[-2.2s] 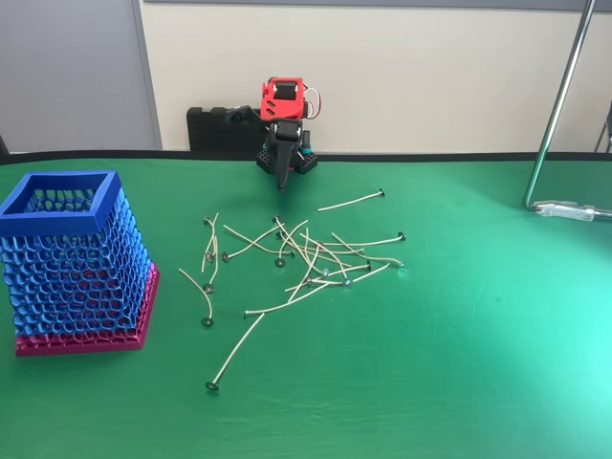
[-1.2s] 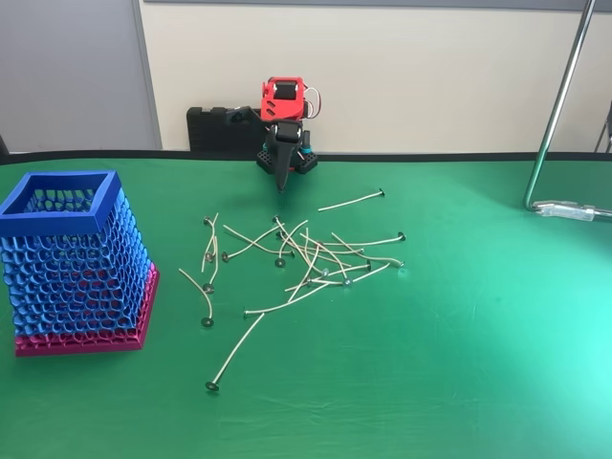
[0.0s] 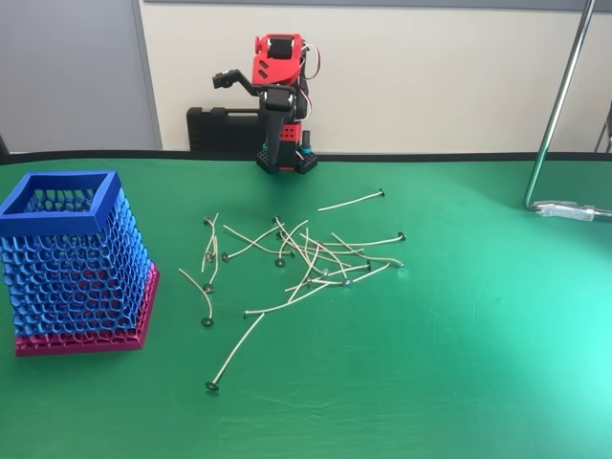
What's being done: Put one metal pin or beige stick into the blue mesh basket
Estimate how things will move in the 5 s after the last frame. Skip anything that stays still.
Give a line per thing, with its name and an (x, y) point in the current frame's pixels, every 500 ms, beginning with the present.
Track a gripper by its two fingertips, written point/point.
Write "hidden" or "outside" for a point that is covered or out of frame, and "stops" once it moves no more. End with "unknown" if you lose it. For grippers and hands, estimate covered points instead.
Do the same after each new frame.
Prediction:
gripper: (272, 164)/(272, 164) (253, 161)/(253, 161) (233, 162)/(233, 162) (216, 180)/(216, 180) (221, 195)/(212, 196) (227, 223)/(216, 227) (226, 236)/(215, 240) (227, 244)/(216, 249) (227, 249)/(216, 255) (226, 253)/(215, 259) (224, 256)/(214, 261)

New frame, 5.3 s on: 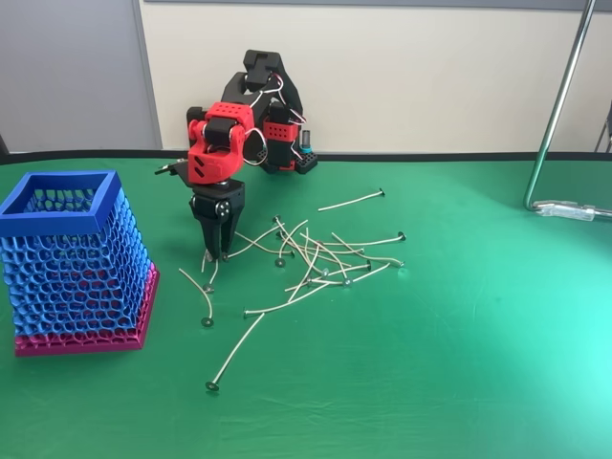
beige wick with metal base: (254, 241) (254, 241) (255, 240) (252, 236) (251, 224) (242, 189) (214, 141) (175, 113) (136, 107) (97, 100) (58, 94)
bent beige wick with metal base: (258, 244) (258, 244) (258, 242) (256, 238) (258, 228) (255, 213) (244, 228) stops
beige wick with metal base: (296, 246) (296, 246) (296, 246) (292, 242) (288, 234) (276, 217) (241, 193) (242, 203) (256, 201) (253, 201) (251, 201)
gripper: (224, 255)/(216, 260) (228, 256)/(222, 259) (228, 256)/(225, 257) (228, 255)/(228, 255) (229, 241)/(228, 241) (222, 194)/(221, 194) (194, 123)/(193, 123) (154, 84)/(154, 84) (106, 57)/(106, 57) (61, 44)/(61, 43) (55, 36)/(55, 35)

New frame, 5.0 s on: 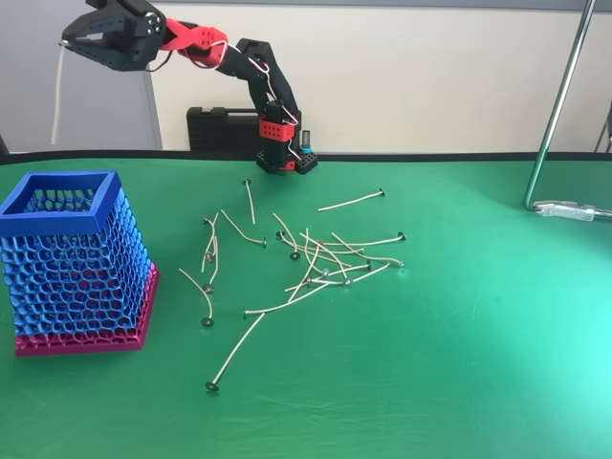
beige wick with metal base: (58, 94) (66, 145) (74, 197) (80, 246) (85, 293) (86, 302) stops
gripper: (55, 36)/(55, 35) (54, 90)/(54, 90) (60, 151)/(60, 150) (53, 149)/(45, 110) (76, 102)/(76, 102) (175, 76)/(175, 76) (243, 88)/(243, 88) (263, 114)/(263, 114) (275, 149)/(275, 149) (274, 186)/(274, 186) (275, 192)/(275, 192)

